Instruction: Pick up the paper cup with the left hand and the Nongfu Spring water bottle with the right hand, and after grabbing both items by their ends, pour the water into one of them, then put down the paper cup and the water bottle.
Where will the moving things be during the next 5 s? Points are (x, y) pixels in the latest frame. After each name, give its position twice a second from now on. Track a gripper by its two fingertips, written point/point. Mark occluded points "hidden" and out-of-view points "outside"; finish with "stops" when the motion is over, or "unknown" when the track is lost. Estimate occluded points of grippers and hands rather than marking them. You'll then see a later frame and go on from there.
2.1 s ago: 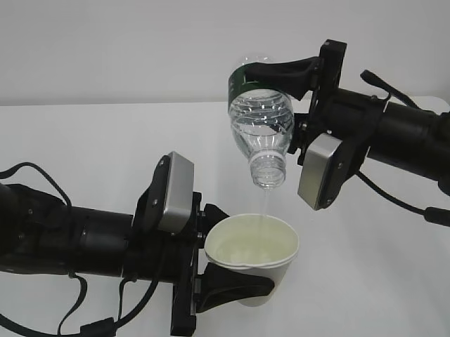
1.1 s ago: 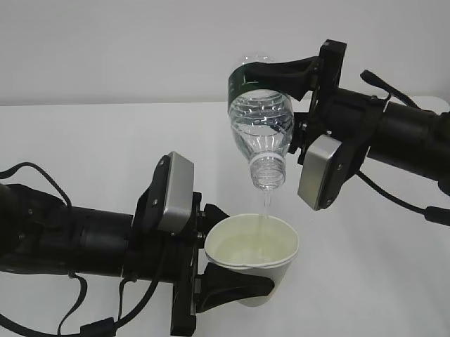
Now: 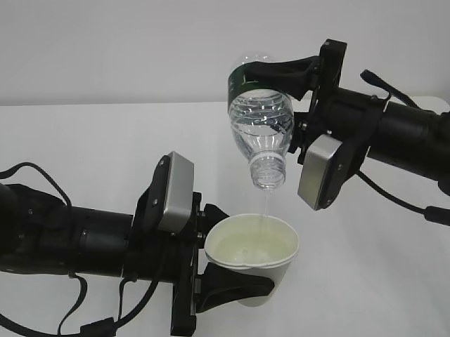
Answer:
clear water bottle with green label: (261, 115) (261, 115) (261, 115) (260, 118) (261, 116) (262, 110) (266, 97) (278, 84) (297, 72) (319, 72) (341, 78)
robot's right gripper: (249, 107)/(252, 73) (249, 107)/(252, 73) (250, 106)/(252, 73) (249, 109)/(252, 75) (249, 112)/(253, 77) (249, 111)/(255, 74) (251, 104)/(262, 66) (259, 97)/(274, 61) (274, 91)/(296, 59) (295, 90)/(320, 63) (317, 95)/(345, 73)

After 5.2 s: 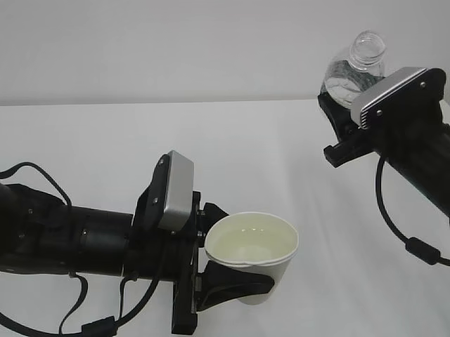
white paper cup: (252, 256) (252, 253) (251, 242) (244, 218) (221, 189) (186, 166) (150, 145) (116, 132) (86, 124) (58, 119) (51, 117)
clear water bottle with green label: (349, 81) (368, 85) (377, 89) stops
robot's left gripper: (264, 243)/(270, 280) (264, 242)/(270, 278) (263, 235)/(270, 269) (254, 209)/(266, 238) (230, 182)/(245, 204) (191, 159)/(207, 176) (158, 141)/(175, 153) (122, 128)/(141, 137) (92, 120)/(112, 126) (61, 116)/(83, 120) (50, 114)/(73, 118)
robot's right gripper: (324, 100)/(354, 80) (339, 106)/(370, 91) (348, 112)/(379, 98) stops

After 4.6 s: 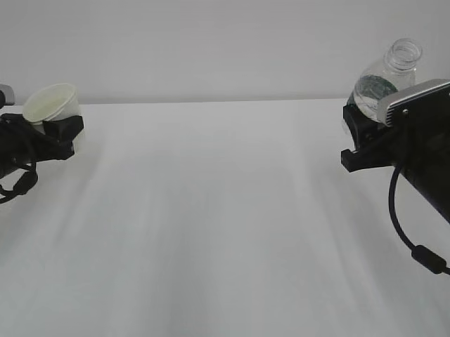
white paper cup: (55, 118) (50, 117) (49, 126) (45, 141) (45, 159) (45, 161) stops
robot's left gripper: (57, 116)/(80, 120) (50, 114)/(73, 118) (52, 127)/(75, 130) (43, 137)/(66, 139) (41, 155)/(64, 156) (42, 161)/(65, 162) (36, 159)/(71, 160) (35, 164)/(70, 164) (23, 177)/(61, 178) (20, 199)/(57, 201) (57, 188)/(88, 197)

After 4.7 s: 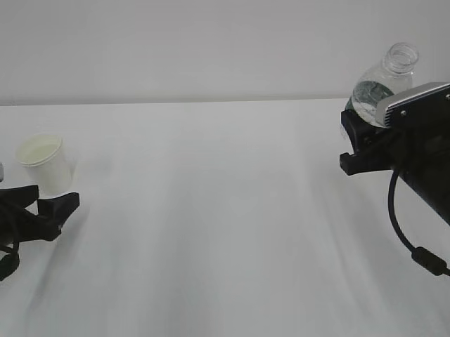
clear water bottle with green label: (375, 95) (383, 101) (391, 106) (395, 115) (393, 128) (390, 138) (385, 146) (381, 154) (377, 161) (374, 163) (373, 163)
robot's left gripper: (39, 192)/(72, 197) (65, 191)/(93, 201) (67, 193)/(95, 203) (68, 194)/(96, 203) (74, 197)/(100, 207) (80, 200)/(104, 212) (82, 202)/(106, 214) (84, 203)/(107, 216) stops
robot's right gripper: (346, 119)/(377, 106) (349, 121)/(380, 110) (363, 125)/(395, 117) (369, 139)/(401, 133) (366, 152)/(397, 148) (361, 168)/(391, 164) (355, 181)/(384, 177) (354, 181)/(383, 178) (354, 185)/(383, 184) (350, 185)/(381, 183) (344, 188)/(384, 184)

